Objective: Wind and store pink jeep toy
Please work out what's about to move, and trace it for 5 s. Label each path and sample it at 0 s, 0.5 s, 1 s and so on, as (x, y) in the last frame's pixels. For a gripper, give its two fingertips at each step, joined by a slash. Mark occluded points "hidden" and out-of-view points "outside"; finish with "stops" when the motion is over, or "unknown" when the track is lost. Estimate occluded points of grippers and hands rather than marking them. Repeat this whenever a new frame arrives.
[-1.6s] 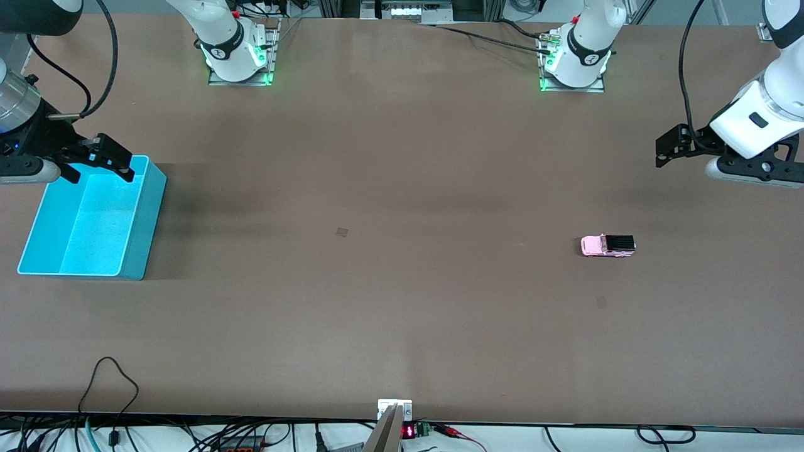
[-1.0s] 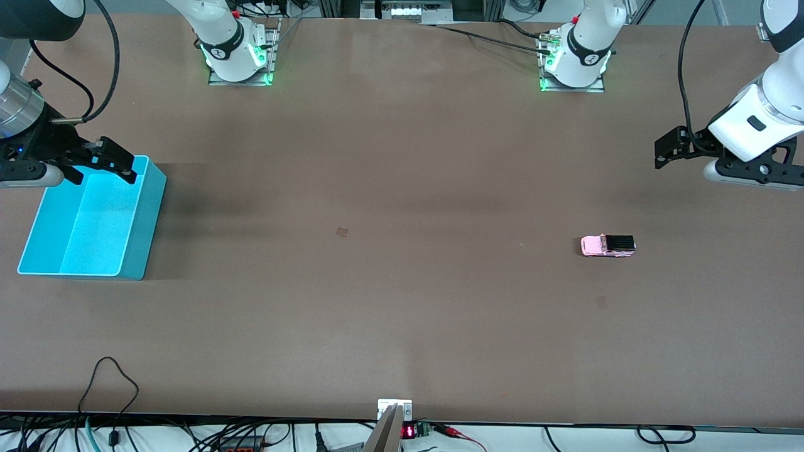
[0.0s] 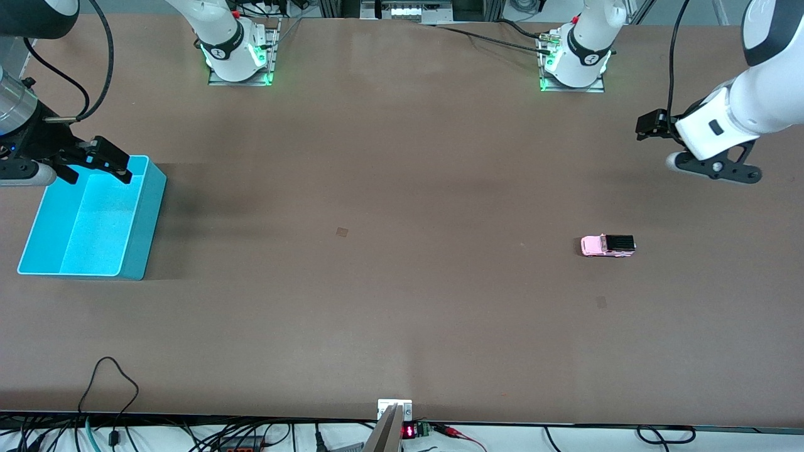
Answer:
pink toy jeep: (608, 246) (608, 246) (608, 246) (608, 246) (608, 246) (609, 246) (611, 246) (635, 244) (672, 242) (692, 242) (690, 242)
robot's left gripper: (641, 136)/(687, 146) (645, 153)/(675, 184) (638, 208)/(650, 244) (621, 221)/(626, 255) (617, 232)/(622, 264) (616, 238)/(617, 256) (614, 238)/(615, 256) (645, 237)/(645, 254) (683, 234)/(684, 252) (703, 235)/(704, 252) (704, 231)/(705, 255)

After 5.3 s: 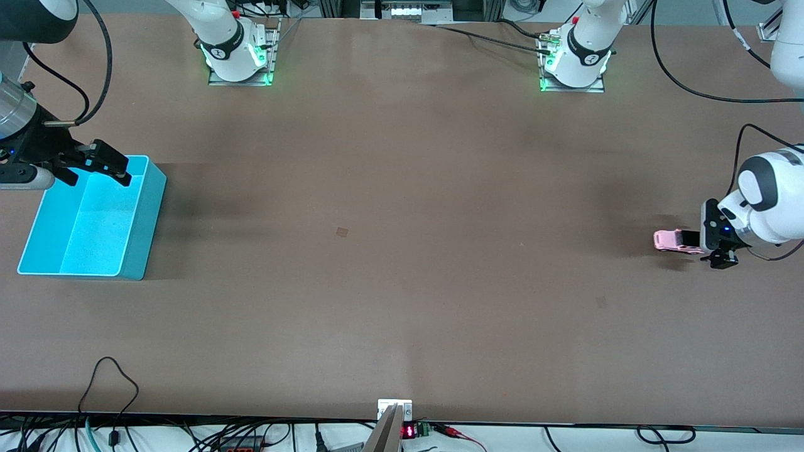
pink toy jeep: (681, 241) (635, 237) (565, 230) (478, 220) (387, 209) (299, 196) (228, 186) (193, 182) (186, 181) stops
robot's left gripper: (705, 227)/(705, 258) (706, 205)/(710, 240) (705, 184)/(715, 220) (677, 163)/(703, 197) (637, 153)/(681, 175) (656, 182)/(706, 192) (662, 179)/(713, 185) (671, 166)/(722, 169) stops
robot's right gripper: (78, 181)/(127, 181) (78, 181)/(127, 182) (78, 182)/(126, 182) (77, 181)/(126, 182) (77, 181)/(126, 182) (77, 181)/(125, 182) (77, 181)/(125, 182) (78, 182)/(126, 182) (102, 177)/(148, 169) (135, 177)/(165, 150) (173, 189)/(191, 160)

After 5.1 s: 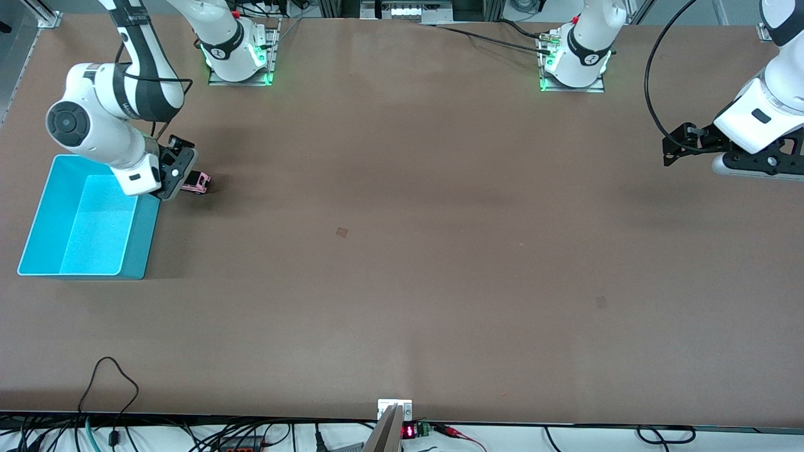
pink toy jeep: (186, 181) (186, 181) (186, 181) (179, 186) (150, 205) (116, 212) (92, 207) (94, 204) (104, 206) stops
robot's right gripper: (175, 189)/(192, 160) (175, 192)/(190, 164) (180, 190)/(191, 167) (177, 192)/(185, 177) (144, 211)/(158, 197) (104, 219)/(125, 209) (75, 207)/(95, 204) (84, 207)/(102, 206) (93, 207)/(112, 206) (66, 216)/(102, 208) (50, 228)/(94, 214)

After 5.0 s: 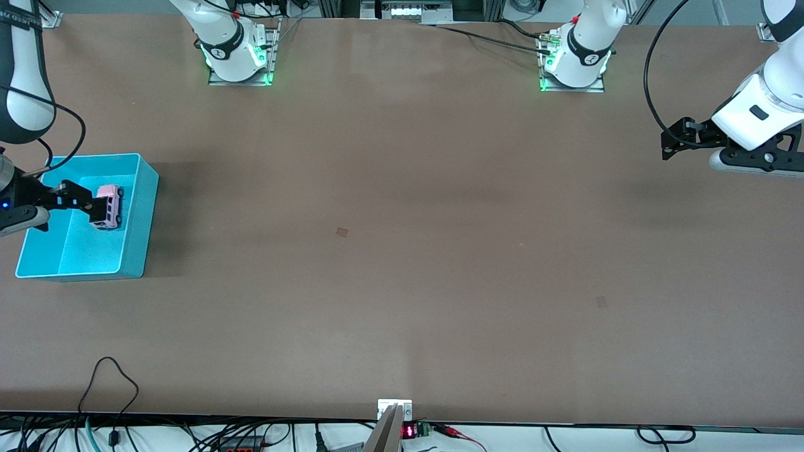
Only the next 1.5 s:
robot's right gripper: (50, 227)/(94, 213) (66, 219)/(113, 209) (85, 179)/(133, 177) (83, 147)/(133, 147)

